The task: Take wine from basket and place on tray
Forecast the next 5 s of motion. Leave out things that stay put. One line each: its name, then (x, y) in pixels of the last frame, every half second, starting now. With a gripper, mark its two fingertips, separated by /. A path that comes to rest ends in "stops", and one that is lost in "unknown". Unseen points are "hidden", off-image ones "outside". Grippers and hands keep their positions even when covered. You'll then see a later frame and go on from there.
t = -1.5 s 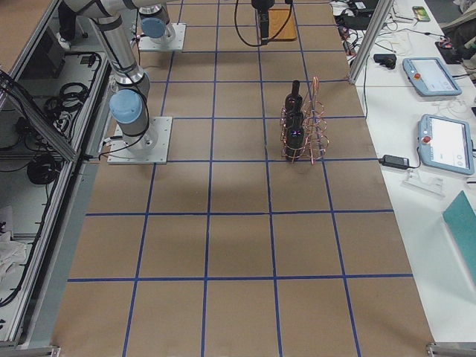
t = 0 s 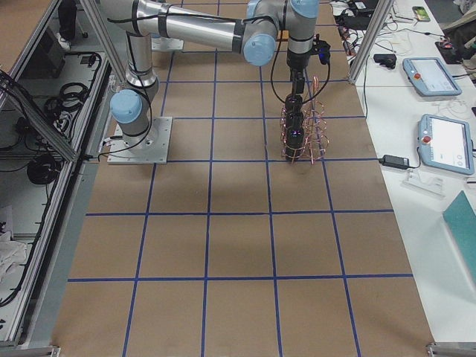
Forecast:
dark wine bottle: (295, 125) (295, 125) (295, 125) (295, 125) (295, 115) (295, 104) (287, 93) (255, 57) (250, 46) stops
robot's right gripper: (293, 81)/(296, 97) (296, 89)/(300, 105) (295, 96)/(298, 108) (296, 100)/(297, 107) (297, 102)/(298, 108) (299, 81)/(299, 87) (270, 47)/(269, 53) (253, 21)/(252, 26) (251, 20)/(250, 24) (249, 28)/(248, 32) (248, 29)/(247, 33)

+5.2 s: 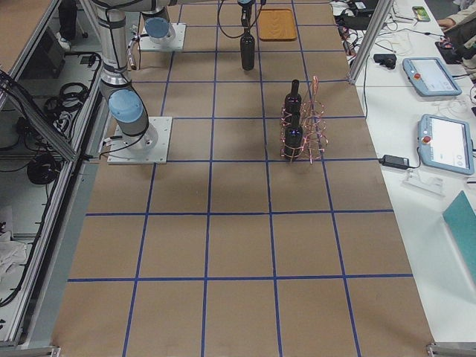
dark wine bottle: (248, 50) (248, 52) (248, 53) (248, 53) (248, 53) (248, 53) (248, 53) (248, 53) (248, 53) (251, 47) (257, 38)
robot's left gripper: outside outside outside outside outside (249, 10)/(252, 22) (247, 21)/(249, 33) (246, 26)/(248, 34) (249, 29)/(250, 35) (249, 30)/(250, 33) (253, 21)/(254, 24)
robot's right gripper: (248, 29)/(247, 33) (248, 30)/(246, 34) (249, 23)/(246, 35) (260, 20)/(258, 33) (255, 24)/(257, 39) (256, 26)/(259, 41) (256, 32)/(259, 47) (255, 37)/(258, 52) stops

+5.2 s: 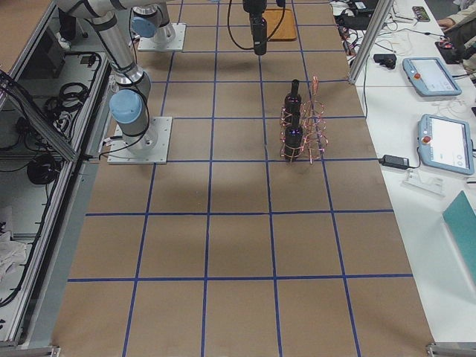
dark wine bottle: (260, 34) (266, 23) (273, 12) (278, 7) (279, 8) stops
robot's left gripper: (260, 9)/(261, 12) outside outside outside outside outside outside outside outside outside outside

